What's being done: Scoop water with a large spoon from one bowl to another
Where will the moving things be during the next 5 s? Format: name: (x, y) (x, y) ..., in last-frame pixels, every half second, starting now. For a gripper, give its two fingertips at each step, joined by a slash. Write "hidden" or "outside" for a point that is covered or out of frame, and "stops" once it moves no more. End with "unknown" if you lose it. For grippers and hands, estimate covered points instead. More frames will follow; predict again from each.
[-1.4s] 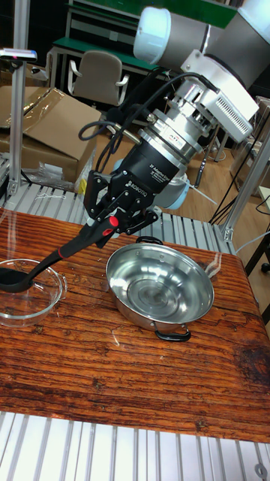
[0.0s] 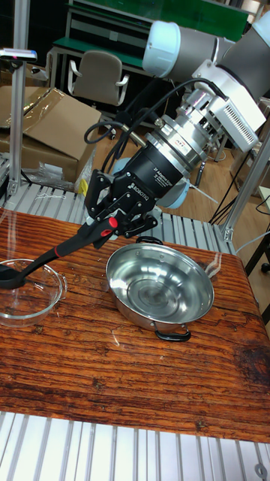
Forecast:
black ladle with red accents: (50, 255) (50, 256) (49, 257) (49, 258) (61, 264) (73, 271) (83, 275) (90, 275) (97, 276) stops
black two-finger gripper: (82, 232)/(97, 247) (83, 232)/(97, 248) (83, 233)/(97, 249) (84, 234)/(98, 250) (94, 241)/(108, 256) (103, 248)/(119, 262) (113, 254)/(129, 266) (121, 258)/(137, 269) (128, 261)/(143, 271) stops

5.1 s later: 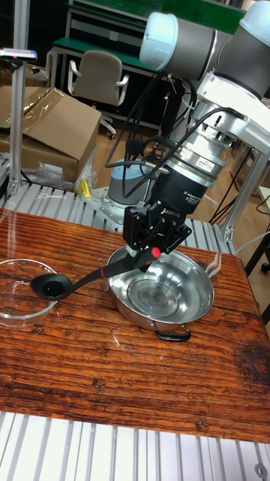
black ladle with red accents: (96, 275) (94, 273) (92, 270) (90, 268) (86, 269) (82, 270) (81, 270) (81, 269) (79, 268) (77, 266) (73, 259)
black two-finger gripper: (129, 260)/(144, 271) (128, 258)/(143, 269) (128, 255)/(142, 267) (128, 253)/(142, 265) (127, 254)/(140, 266) (126, 255)/(139, 269) (126, 252)/(139, 267) (126, 249)/(140, 265) (125, 246)/(138, 262) (123, 241)/(136, 259) (119, 234)/(132, 252)

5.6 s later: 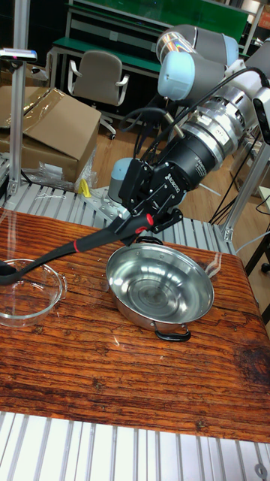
black ladle with red accents: (66, 250) (62, 247) (58, 243) (58, 241) (58, 239) (59, 238) (64, 237) (64, 235) (63, 234) (65, 236) (74, 243)
black two-finger gripper: (115, 226)/(127, 244) (112, 223)/(124, 242) (109, 221)/(121, 240) (109, 220)/(121, 239) (110, 219)/(121, 239) (111, 219)/(122, 238) (116, 219)/(127, 239) (117, 218)/(127, 238) (117, 218)/(127, 238) (118, 220)/(128, 240) (124, 225)/(134, 243)

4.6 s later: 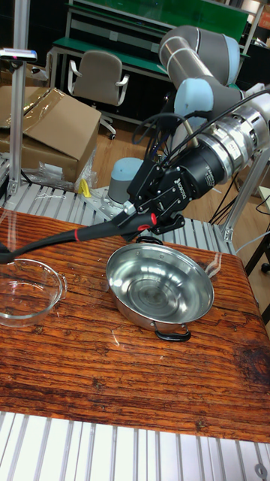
black ladle with red accents: (65, 237) (76, 244) (89, 250) (107, 249) (110, 248) (112, 248) (111, 253) (109, 257) (108, 262) (108, 264) (109, 265)
black two-finger gripper: (118, 220)/(128, 240) (125, 226)/(136, 243) (133, 230)/(145, 245) (142, 231)/(155, 244) (142, 232)/(155, 244) (142, 233)/(155, 244) (139, 238)/(153, 248) (136, 243)/(150, 251) (132, 248)/(147, 255) (131, 249)/(147, 256) (130, 249)/(146, 256)

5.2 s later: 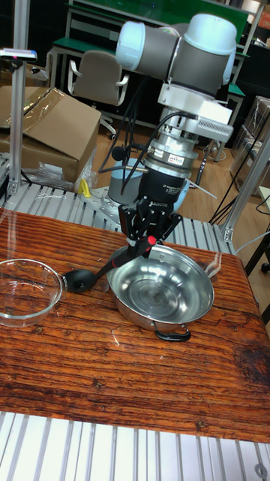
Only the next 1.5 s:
black ladle with red accents: (109, 266) (108, 269) (108, 272) (107, 274)
black two-finger gripper: (130, 250)/(146, 257) (130, 254)/(146, 261) (131, 258)/(146, 265) (131, 261)/(146, 268)

